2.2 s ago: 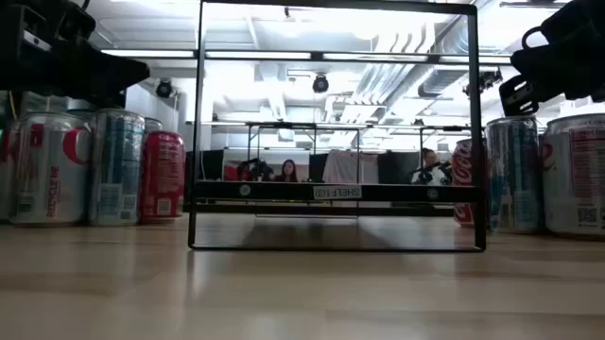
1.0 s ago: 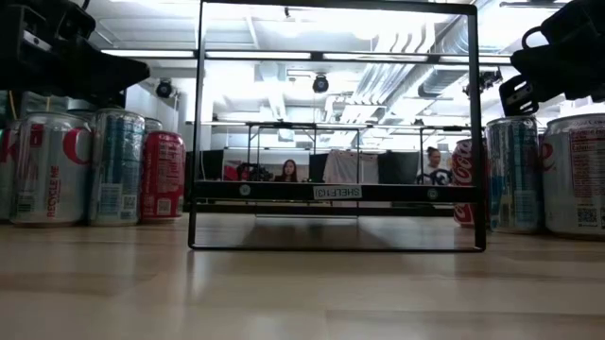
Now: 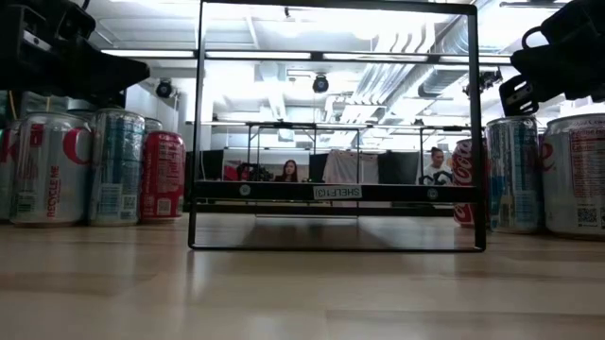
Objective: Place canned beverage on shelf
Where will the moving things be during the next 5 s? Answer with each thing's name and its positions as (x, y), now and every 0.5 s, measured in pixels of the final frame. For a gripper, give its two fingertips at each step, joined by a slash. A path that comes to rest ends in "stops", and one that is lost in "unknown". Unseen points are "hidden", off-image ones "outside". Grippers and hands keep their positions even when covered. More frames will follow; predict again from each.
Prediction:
robot's right gripper: (511, 63)/(511, 63) (511, 63)/(511, 63) (496, 65)/(496, 65) outside (445, 5)/(464, 33) (472, 82)/(520, 84) (482, 119)/(531, 112) (479, 148)/(527, 142) (485, 152)/(526, 148) (475, 122)/(505, 123) (437, 70)/(462, 76)

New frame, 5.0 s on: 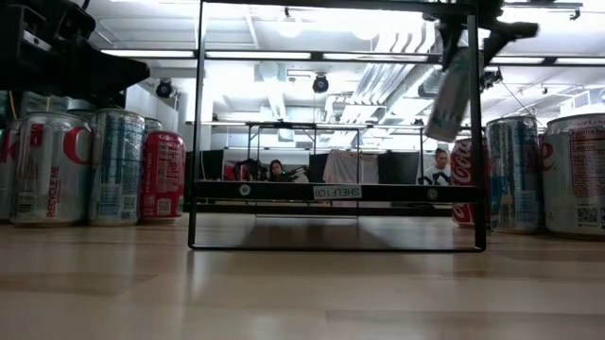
slim white can with palm tree print: (454, 94) (371, 104) (347, 138) (342, 142) (341, 143) (341, 143) (341, 143) (341, 143) (339, 143) (330, 142) (316, 140)
robot's right gripper: (442, 71)/(467, 77) (359, 81)/(380, 87) (335, 117)/(355, 120) (327, 116)/(352, 121) (326, 112)/(351, 117) (345, 61)/(350, 72) (348, 74)/(336, 85) (349, 96)/(338, 105) (347, 108)/(338, 116) (331, 114)/(330, 119) (310, 111)/(321, 116)

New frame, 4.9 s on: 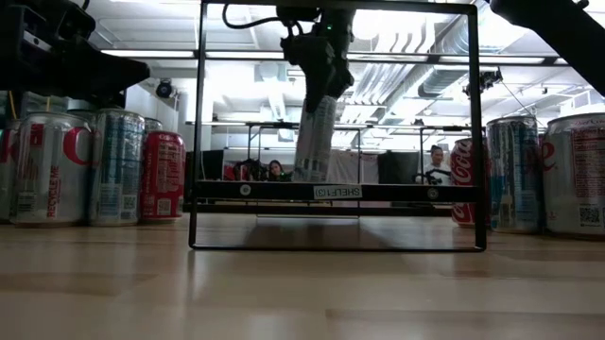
slim white can with palm tree print: (315, 141) (327, 134) (340, 127) (355, 119) (381, 112) (358, 126) (337, 140) stops
robot's right gripper: (312, 111)/(322, 116) (301, 115)/(314, 121) (312, 114)/(324, 120) (348, 79)/(355, 84) (396, 77)/(403, 86) (342, 94)/(353, 101) (329, 117)/(341, 121) (326, 117)/(338, 123) (323, 119)/(334, 124) (324, 117)/(336, 124) (322, 113)/(338, 125)

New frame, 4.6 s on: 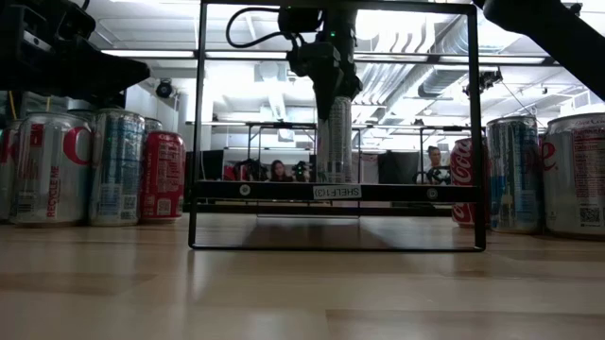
slim white can with palm tree print: (335, 142) (335, 142) (335, 142) (335, 142) (335, 142) (335, 142) (335, 142) (335, 142) (330, 144) (324, 145) (317, 146)
robot's right gripper: (323, 117)/(336, 124) (323, 112)/(338, 124) (329, 71)/(342, 88) (355, 34)/(363, 52) (394, 52)/(405, 74) (394, 47)/(407, 72) (384, 96)/(385, 97) (353, 130)/(353, 130) (342, 130)/(342, 130) (332, 133)/(332, 133) (332, 144)/(332, 144)

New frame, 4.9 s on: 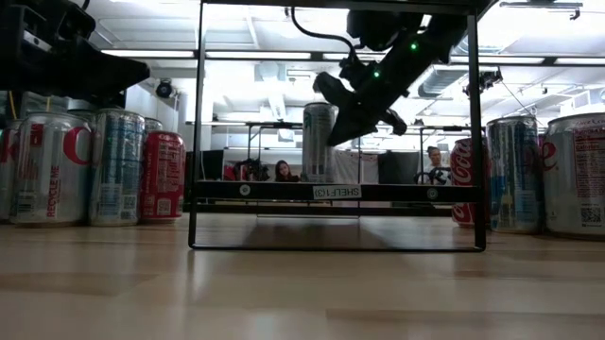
slim white can with palm tree print: (319, 146) (313, 147) (307, 147) (306, 147) (305, 147) (296, 148) (289, 148) (285, 148) stops
robot's right gripper: (331, 143)/(331, 143) (328, 138)/(328, 138) (321, 127)/(321, 127) (318, 124)/(318, 124) (325, 132)/(325, 132) (310, 136)/(310, 136) (304, 144)/(304, 144) (298, 138)/(298, 138) (302, 139)/(302, 139) (308, 136)/(308, 136) (301, 126)/(301, 126)

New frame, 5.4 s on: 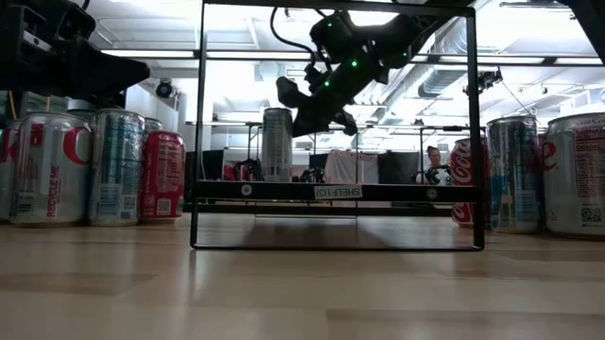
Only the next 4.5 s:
robot's left gripper: (150, 74)/(150, 74) (150, 74)/(150, 74) (150, 74)/(150, 74) (151, 63)/(150, 63) (154, 25)/(154, 24) outside (157, 63)/(179, 51) (131, 111)/(155, 110) (140, 124)/(164, 122) (130, 134)/(152, 134)
robot's right gripper: (291, 133)/(291, 133) (292, 132)/(292, 132) (336, 125)/(336, 125) (376, 30)/(376, 30) (383, 18)/(383, 18) (383, 22)/(383, 22) (387, 33)/(387, 33) (392, 43)/(392, 43) stops

